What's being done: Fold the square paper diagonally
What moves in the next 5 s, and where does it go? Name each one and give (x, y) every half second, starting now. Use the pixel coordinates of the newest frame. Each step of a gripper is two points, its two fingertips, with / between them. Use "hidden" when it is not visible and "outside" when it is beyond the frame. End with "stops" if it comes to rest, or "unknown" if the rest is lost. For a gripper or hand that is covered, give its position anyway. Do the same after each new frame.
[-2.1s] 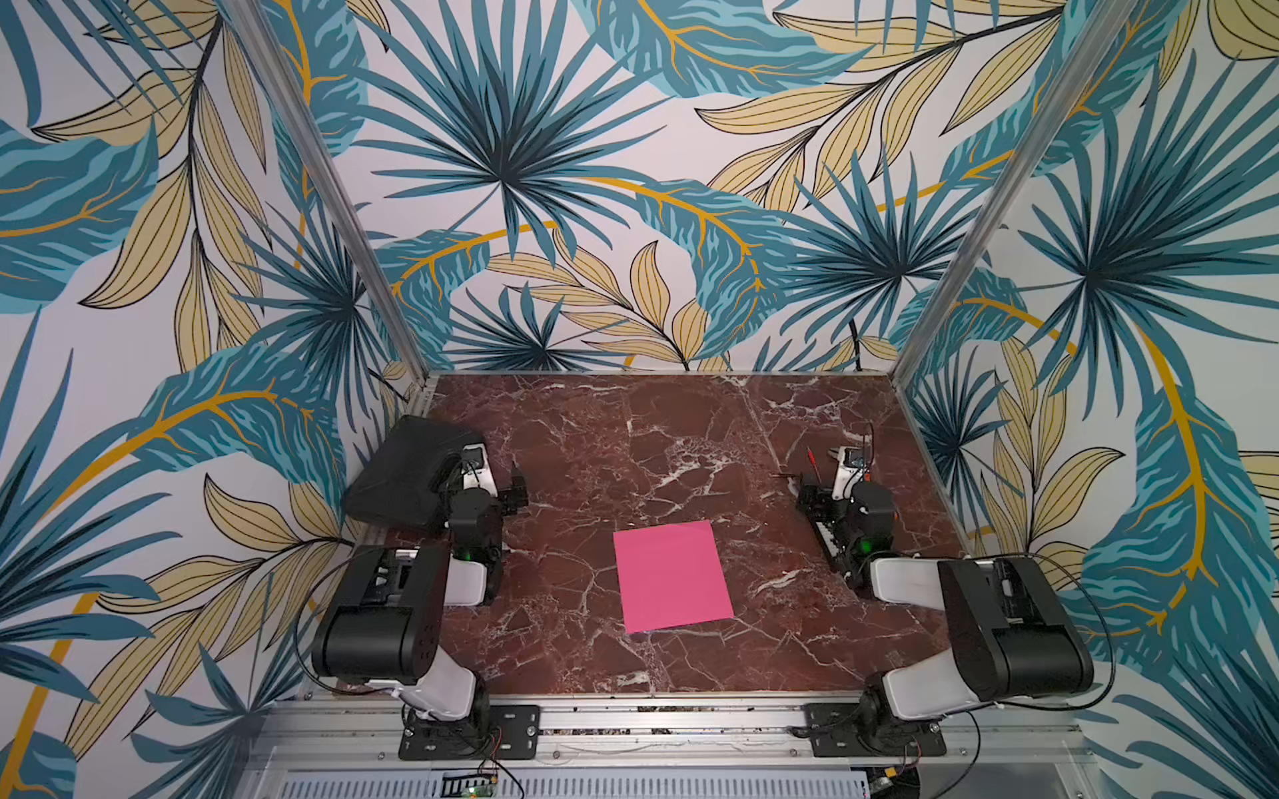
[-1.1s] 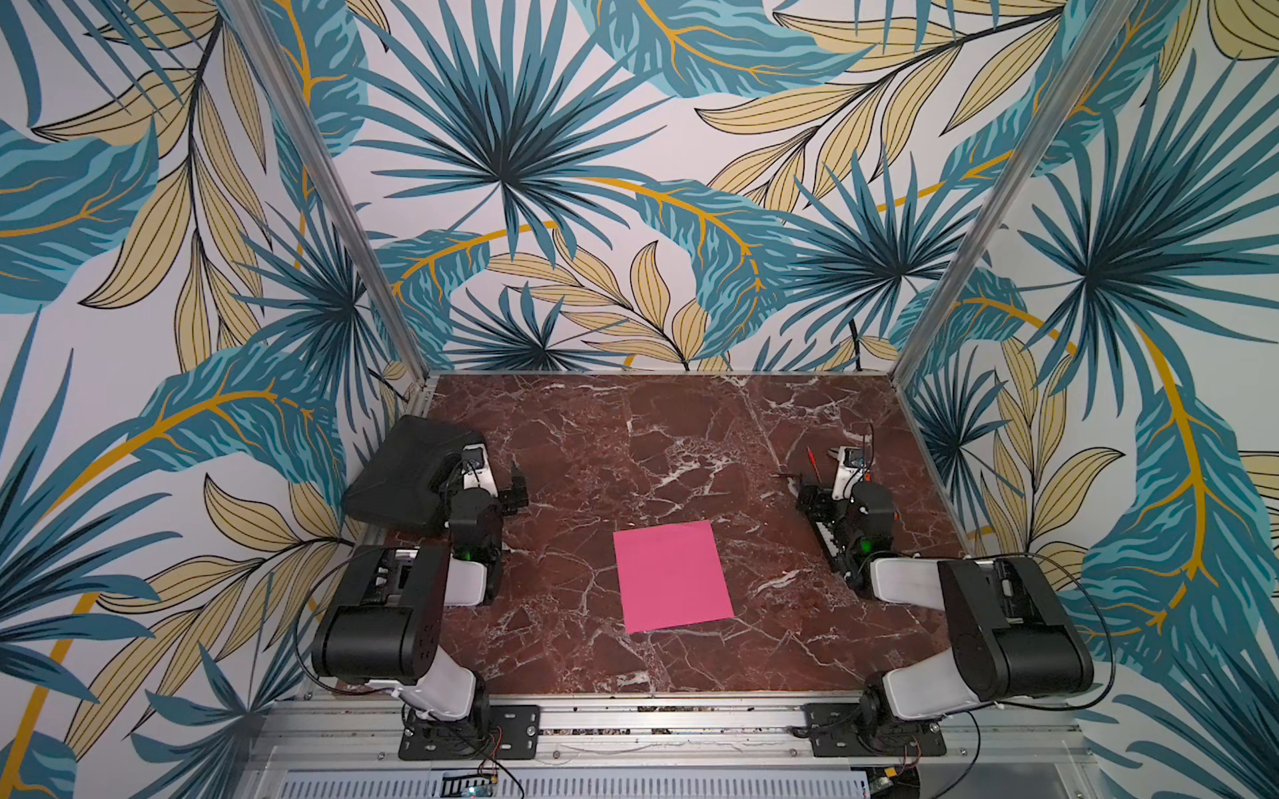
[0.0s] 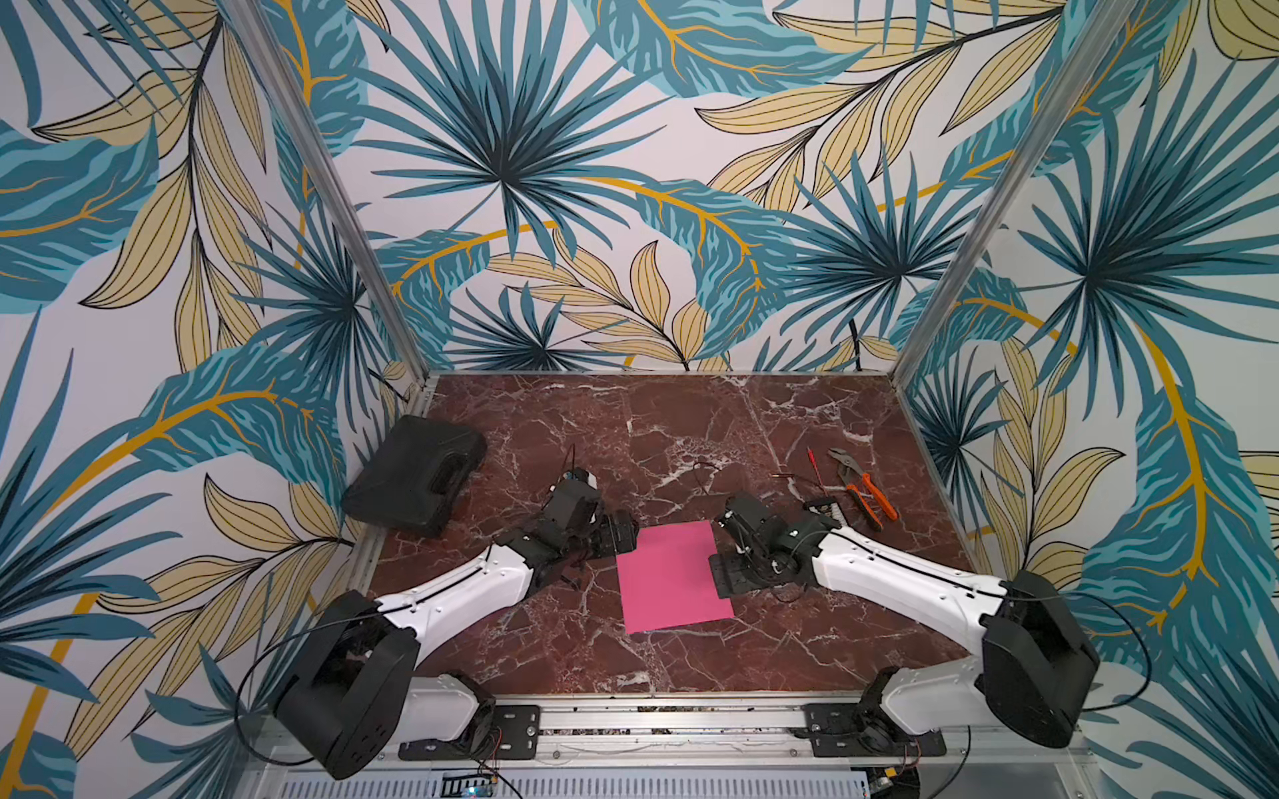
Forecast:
left gripper: (633, 525)/(632, 547) (647, 530)/(645, 549) (659, 535)/(657, 550) (671, 539)/(669, 551) (669, 548)/(669, 553) stops
right gripper: (715, 559)/(723, 595) (708, 566)/(716, 601) (704, 571)/(713, 605) (699, 575)/(709, 609) (691, 557)/(698, 580) (683, 538)/(685, 544) (679, 537)/(681, 543) (683, 542)/(685, 548) stops

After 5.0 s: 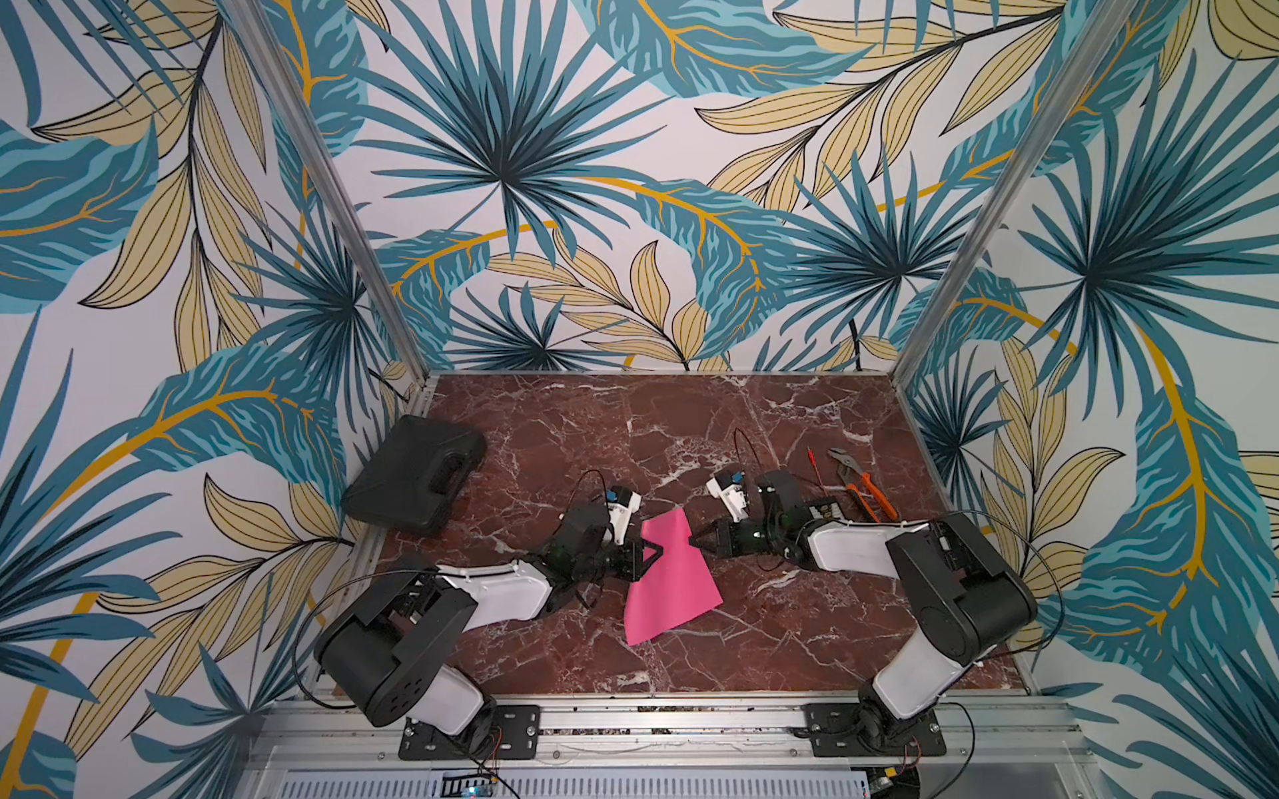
pink square paper: (669, 575) (691, 525) (694, 522) (696, 519) (692, 512) (679, 499) (656, 491) (649, 493) (643, 484) stops
left gripper: (664, 547)/(664, 551) (643, 511)/(642, 517) (660, 504)/(658, 510) (676, 498)/(675, 504) (681, 487)/(681, 493) (669, 471)/(669, 477) (650, 451)/(650, 458) (644, 445)/(644, 453) (639, 433)/(639, 439) stops
right gripper: (690, 539)/(691, 545) (712, 493)/(715, 499) (712, 493)/(715, 499) (712, 492)/(715, 499) (724, 490)/(721, 502) (755, 485)/(735, 509) (767, 462)/(732, 526) (735, 455)/(700, 523) (717, 457)/(689, 525) (717, 457)/(686, 524) (706, 461)/(680, 526)

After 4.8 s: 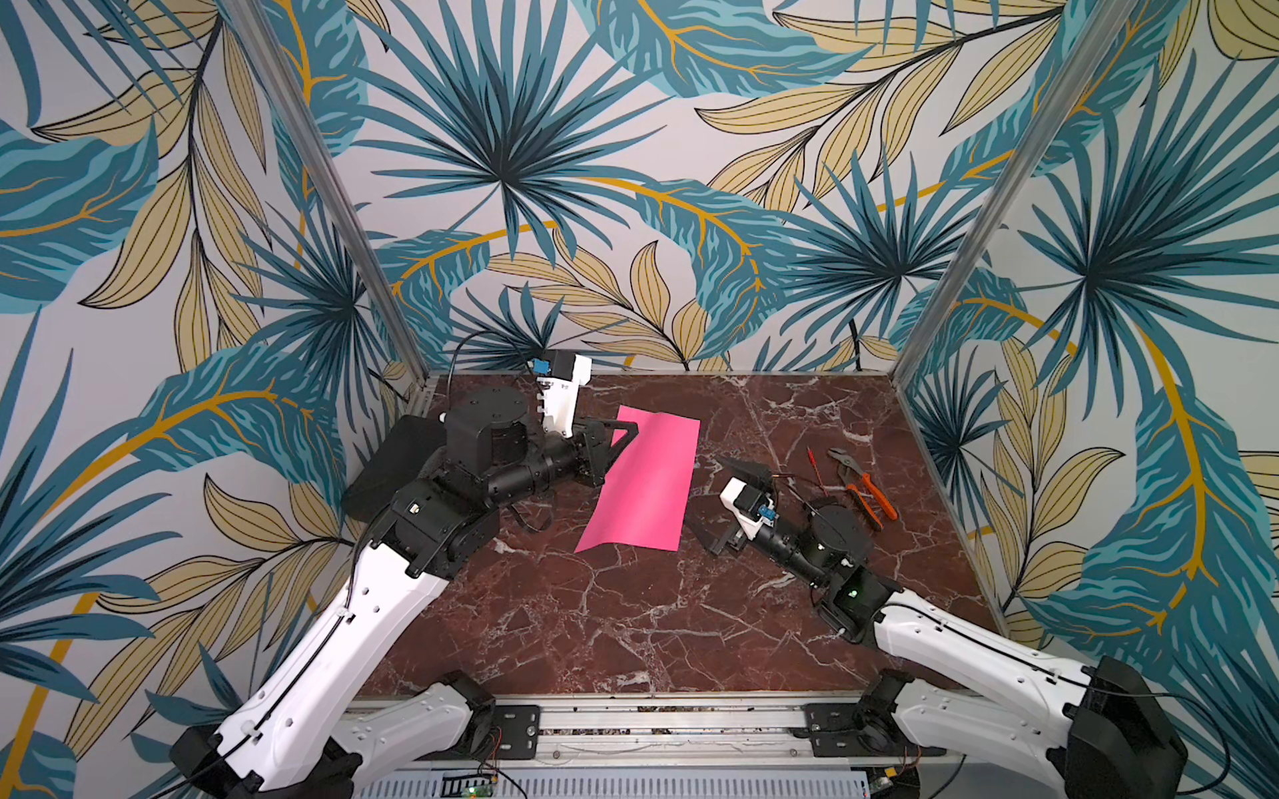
pink square paper: (642, 481) (642, 489) (640, 490) (643, 502) (646, 527) (646, 550) (642, 553) (651, 566) (659, 582) (663, 574) (664, 571)
left gripper: (637, 425)/(637, 431) (646, 434)/(646, 440) (652, 439)/(652, 445) (658, 456)/(658, 462) (664, 491)/(664, 497) (658, 529)/(658, 535) (661, 537)/(661, 543) (667, 545)/(667, 549) stops
right gripper: (715, 457)/(685, 523) (692, 467)/(673, 530) (670, 489)/(663, 530) (673, 517)/(668, 544) (674, 541)/(669, 569) (677, 562)/(673, 579) (692, 554)/(688, 566) (699, 559)/(697, 569) (712, 570)/(709, 580) (712, 566)/(709, 574) (712, 562)/(709, 570)

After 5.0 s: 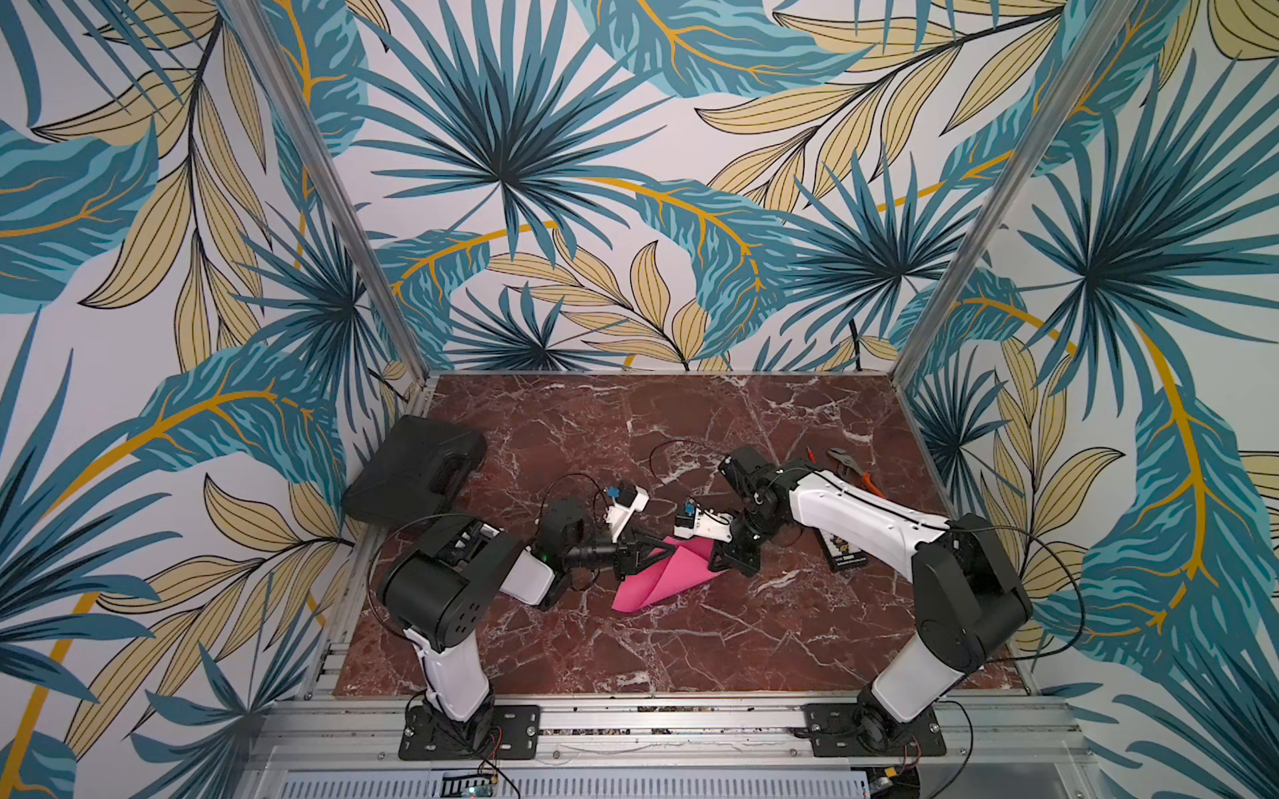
right gripper: (712, 561)/(709, 569) (701, 551)/(699, 559) (699, 550)/(698, 558) (696, 548)/(696, 556) (695, 548)/(695, 556) (695, 549)/(695, 557) (697, 549)/(697, 556) (697, 549)/(697, 555) (699, 547)/(698, 555) (699, 549)/(699, 555) (715, 534)/(717, 540)

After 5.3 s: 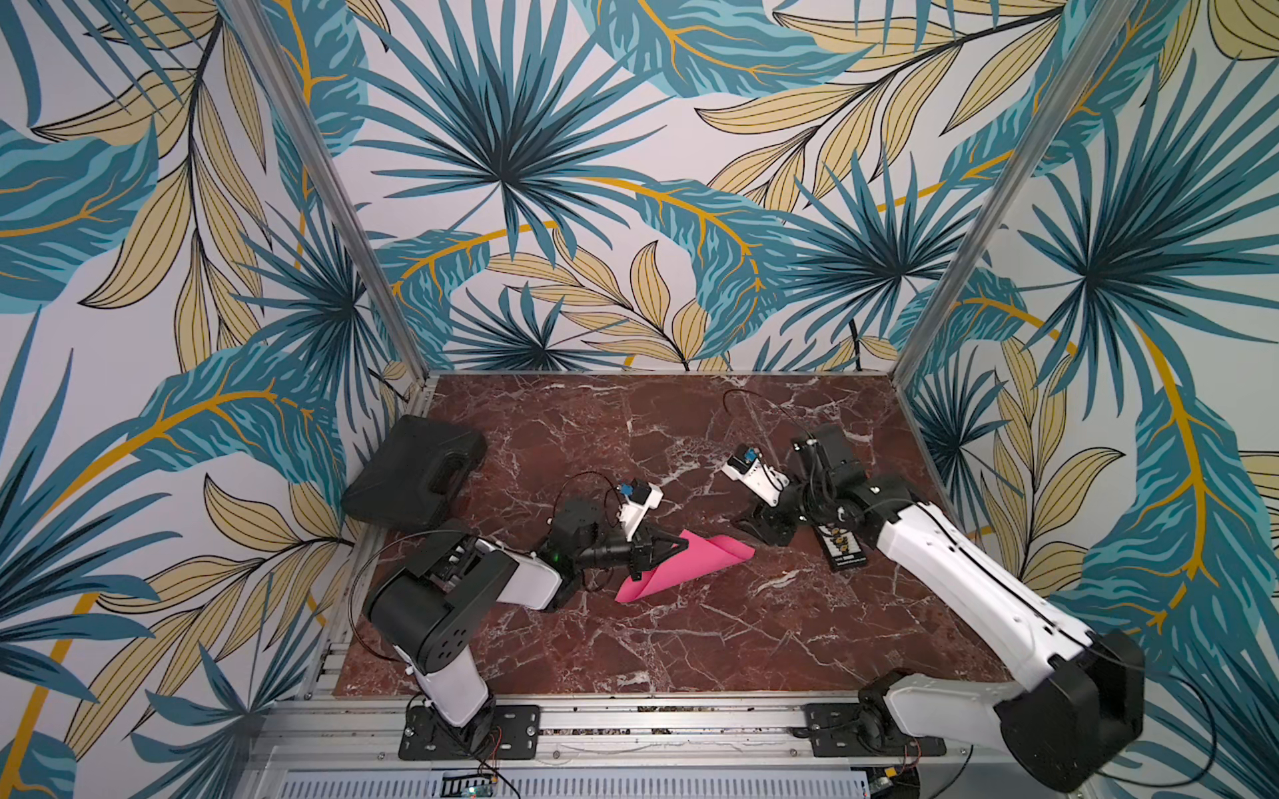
left gripper: (687, 541)/(687, 547) (713, 525)/(712, 531) (674, 523)/(672, 529) (661, 536)/(657, 544) (656, 539)/(652, 547) stops
right gripper: (731, 519)/(735, 525) (753, 539)/(765, 567) (733, 535)/(742, 552) (684, 526)/(690, 539) (666, 536)/(674, 546) (657, 547)/(667, 555) (675, 547)/(681, 570) (679, 544)/(683, 577) (675, 544)/(679, 576) (685, 537)/(687, 567) (706, 526)/(709, 549)

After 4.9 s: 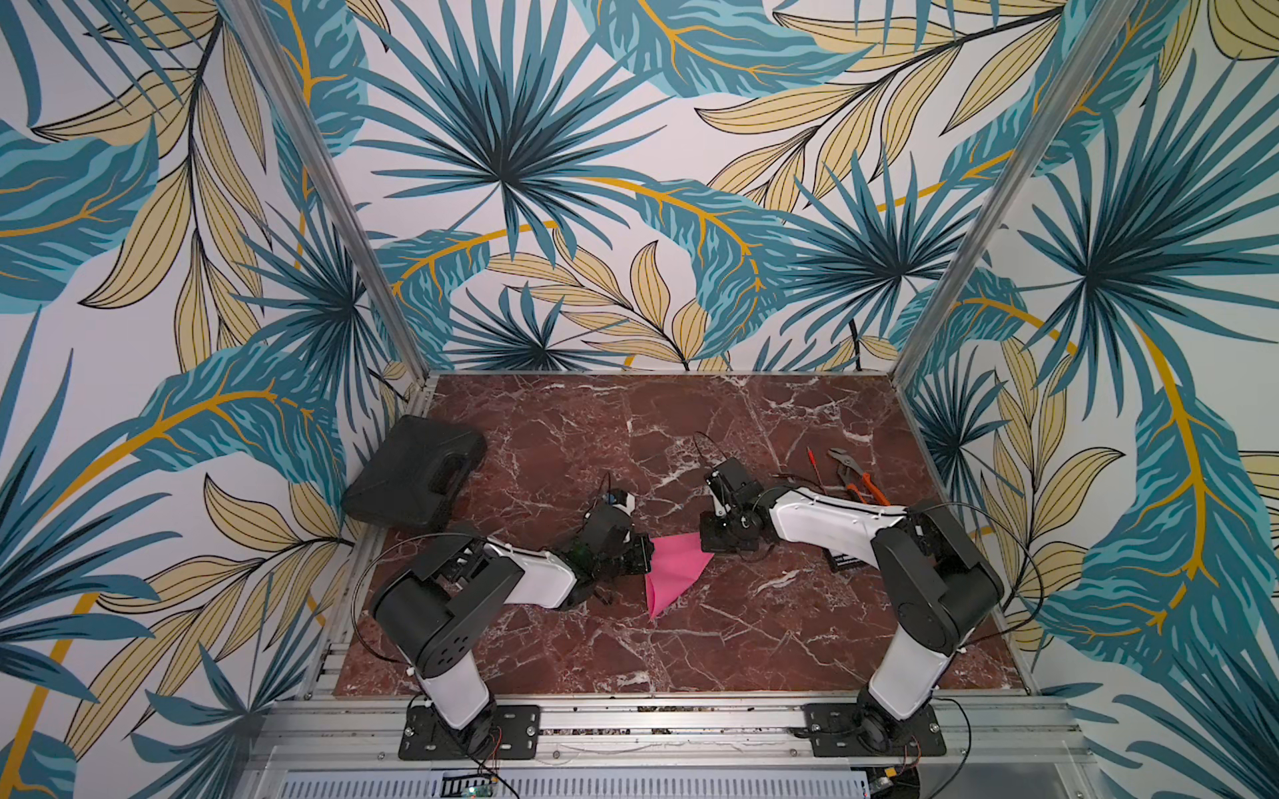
right gripper: (701, 529)/(703, 553) (708, 524)/(713, 547) (679, 542)/(688, 572) (683, 542)/(693, 572) (691, 531)/(698, 557) (686, 532)/(692, 556) (689, 529)/(696, 552) (703, 517)/(713, 537) (719, 508)/(724, 528) (693, 530)/(698, 555) (672, 548)/(678, 573)

